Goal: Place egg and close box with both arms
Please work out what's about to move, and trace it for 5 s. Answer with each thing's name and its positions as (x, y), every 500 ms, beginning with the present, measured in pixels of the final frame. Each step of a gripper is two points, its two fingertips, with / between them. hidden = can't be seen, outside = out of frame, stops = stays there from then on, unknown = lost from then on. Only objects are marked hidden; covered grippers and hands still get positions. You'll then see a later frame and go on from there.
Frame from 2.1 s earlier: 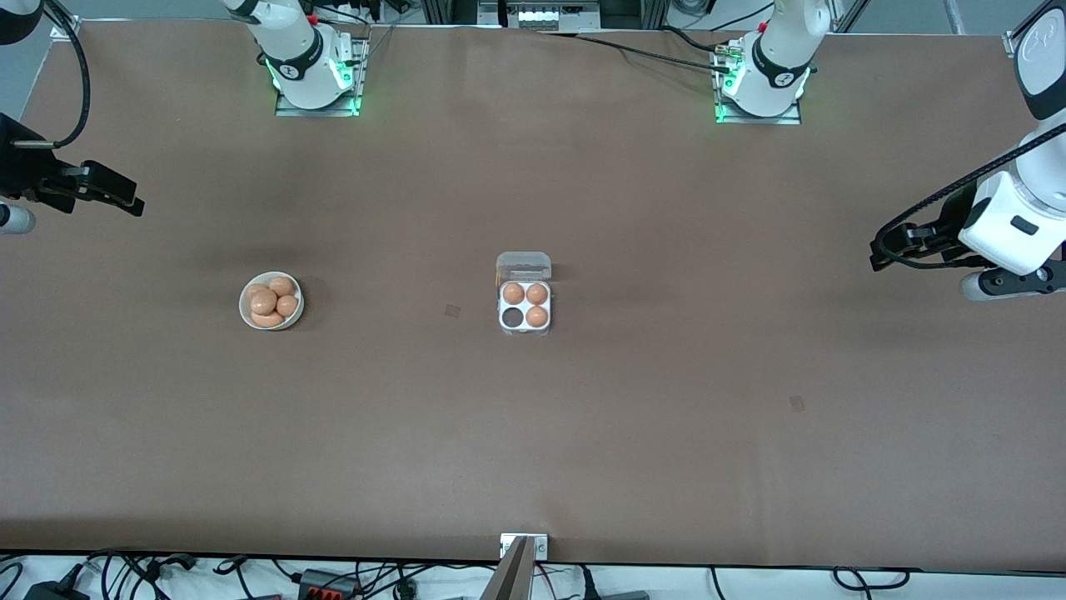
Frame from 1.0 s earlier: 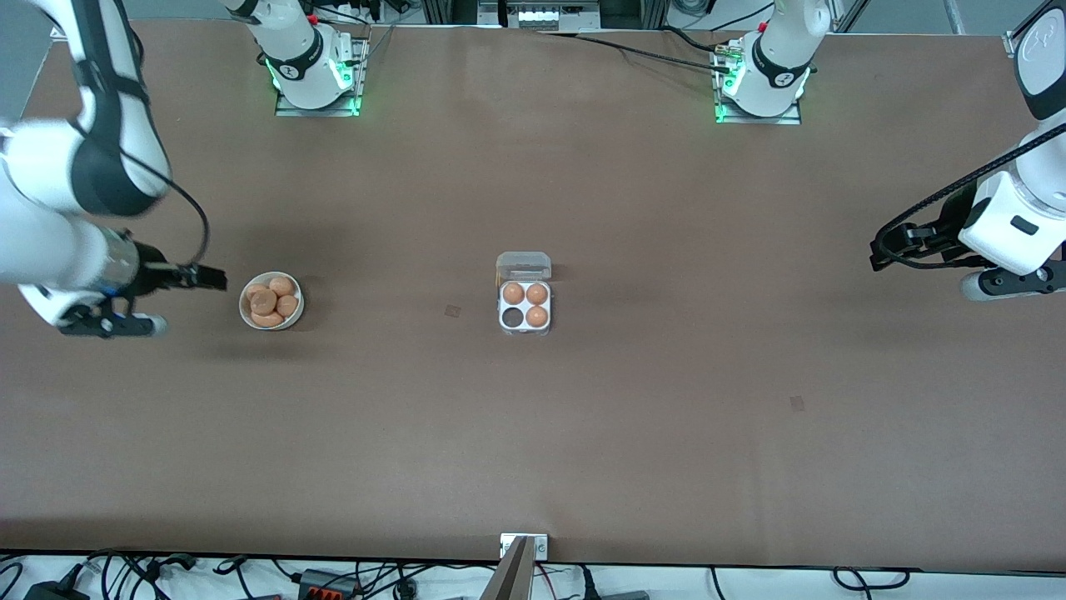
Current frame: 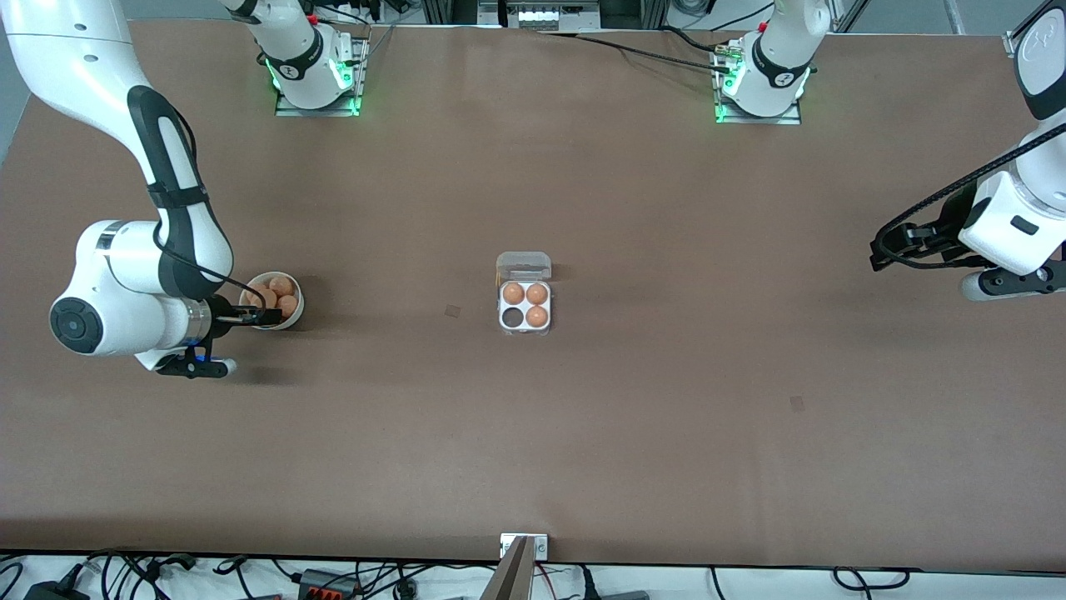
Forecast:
brown egg: (263, 302) (263, 302) (264, 302) (266, 302) (334, 314) (406, 328) (467, 331) (515, 315) hidden hidden hidden
robot's left gripper: (875, 264)/(942, 255) (876, 264)/(942, 255) (876, 264)/(942, 255) (875, 263)/(942, 254) (875, 262)/(937, 254) (879, 261)/(902, 259) (888, 260)/(893, 260) stops
robot's right gripper: (234, 311)/(277, 314) (244, 305)/(283, 309) (254, 303)/(278, 305) (255, 303)/(274, 304) (249, 316)/(270, 313) (380, 331)/(404, 327) (452, 339)/(475, 335) (492, 326)/(514, 324) stops

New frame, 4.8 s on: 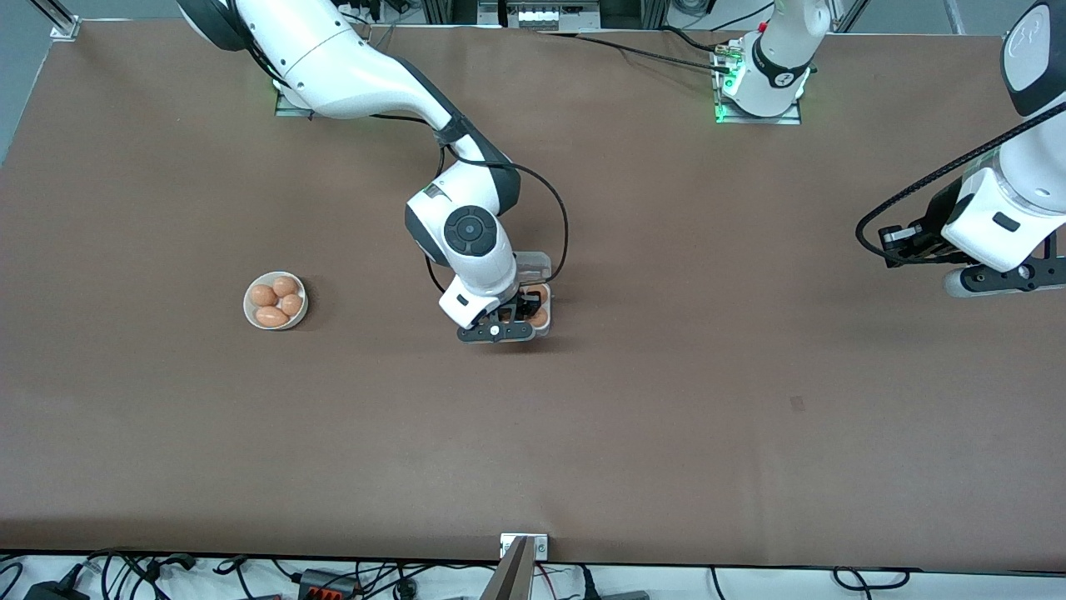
robot's left gripper: (888, 260)/(893, 260) (890, 260)/(891, 260) (889, 260)/(891, 260) (880, 256)/(881, 256) (806, 238)/(807, 238) (732, 220)/(733, 220) (651, 219)/(652, 220) (602, 241)/(602, 241) (571, 263)/(571, 263) (549, 259)/(550, 259) (548, 248)/(548, 248)
robot's right gripper: (497, 320)/(519, 318) (497, 320)/(520, 318) (472, 322)/(520, 321) (426, 329)/(477, 332) (325, 337)/(380, 346) (198, 340)/(257, 345) (114, 311)/(175, 316) (55, 273)/(122, 276) (60, 237)/(127, 240) (65, 229)/(132, 232) (60, 229)/(128, 231)

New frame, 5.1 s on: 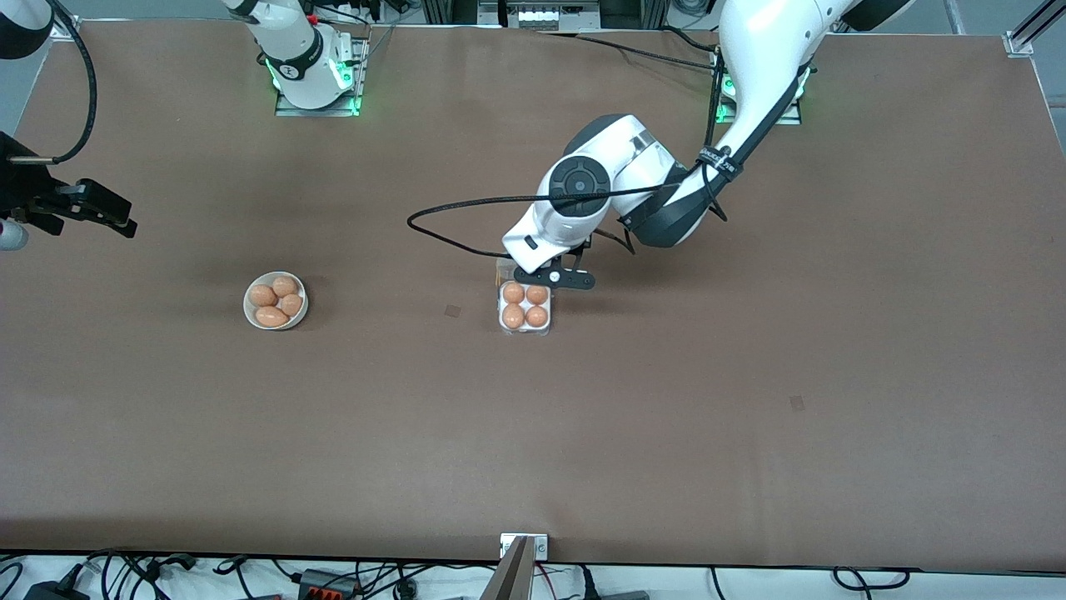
robot's left gripper: (548, 243)/(548, 243) (543, 228)/(543, 228) (540, 225)/(541, 225) (534, 244)/(534, 244) (529, 268)/(529, 268) (563, 302)/(563, 302) (547, 289)/(548, 289) (525, 290)/(525, 290) (518, 305)/(519, 305) (516, 316)/(517, 316) (523, 314)/(523, 314)

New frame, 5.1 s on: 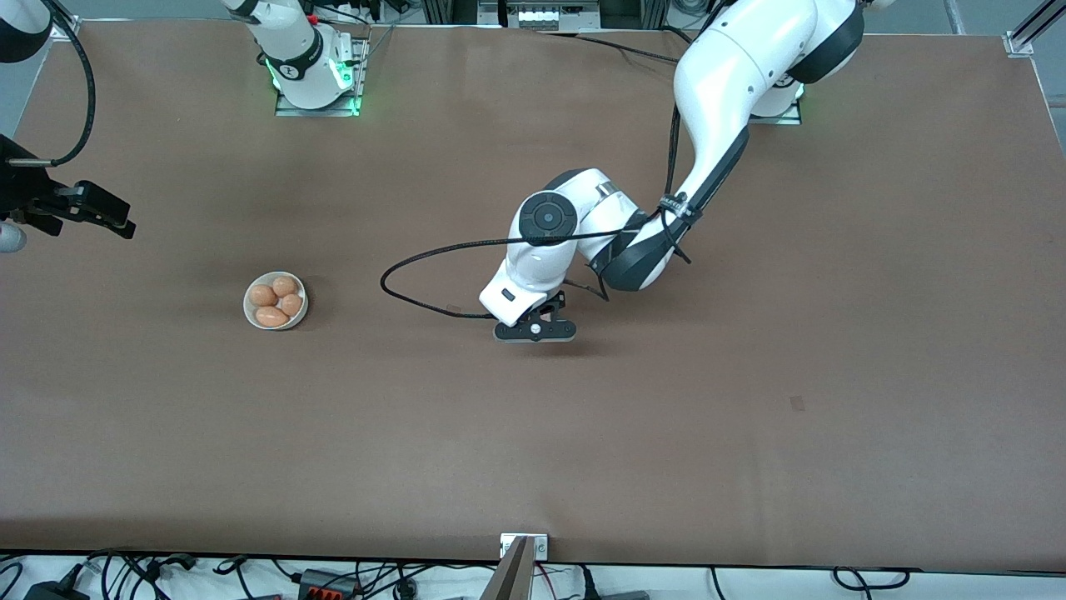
robot's left gripper: (523, 313)/(524, 313) (525, 307)/(525, 307) (518, 314)/(518, 314) (532, 319)/(532, 319) (595, 329)/(596, 329) (730, 338)/(731, 338) (828, 300)/(829, 300) (863, 288)/(864, 287) (866, 275)/(866, 275) (884, 258)/(902, 256) (863, 247)/(921, 239)

